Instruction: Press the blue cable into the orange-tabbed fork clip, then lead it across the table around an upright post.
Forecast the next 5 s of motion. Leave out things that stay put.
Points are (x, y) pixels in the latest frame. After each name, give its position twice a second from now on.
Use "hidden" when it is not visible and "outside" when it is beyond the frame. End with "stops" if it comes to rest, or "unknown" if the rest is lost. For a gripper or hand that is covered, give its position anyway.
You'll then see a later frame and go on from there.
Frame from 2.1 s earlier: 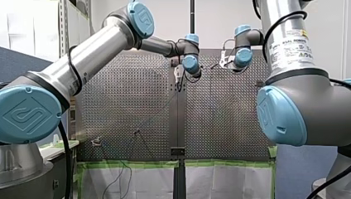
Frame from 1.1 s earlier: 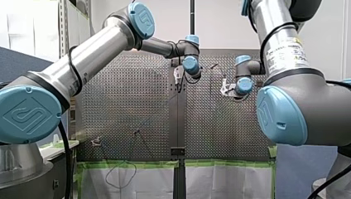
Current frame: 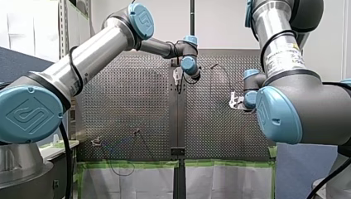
blue cable: (164, 109) (167, 107) (168, 106) (171, 106) (174, 104) (176, 104) stops
robot's left gripper: (197, 75) (196, 75) (193, 76) (192, 79) (193, 79) (193, 79) (193, 80) (193, 81) (194, 81) (197, 79) (202, 72)
robot's right gripper: (248, 107) (254, 113) (259, 118) (263, 125) (266, 133) (265, 147) (265, 155) stops

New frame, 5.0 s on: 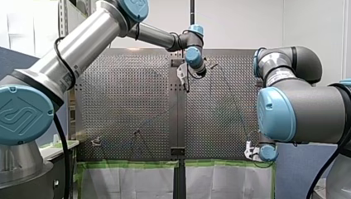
robot's left gripper: (202, 72) (204, 64) (207, 55) (206, 57) (205, 58) (200, 60) (194, 61) (193, 61) (193, 62) (190, 53) (186, 42)

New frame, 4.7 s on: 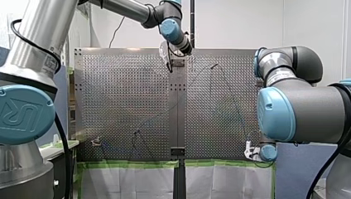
robot's left gripper: (188, 49) (185, 37) (180, 29) (178, 42) (176, 56) (173, 66) (170, 91) (163, 105) (158, 111) (159, 107) (151, 109)

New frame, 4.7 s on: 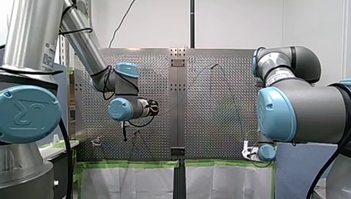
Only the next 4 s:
robot's left gripper: (156, 107) (148, 109) stops

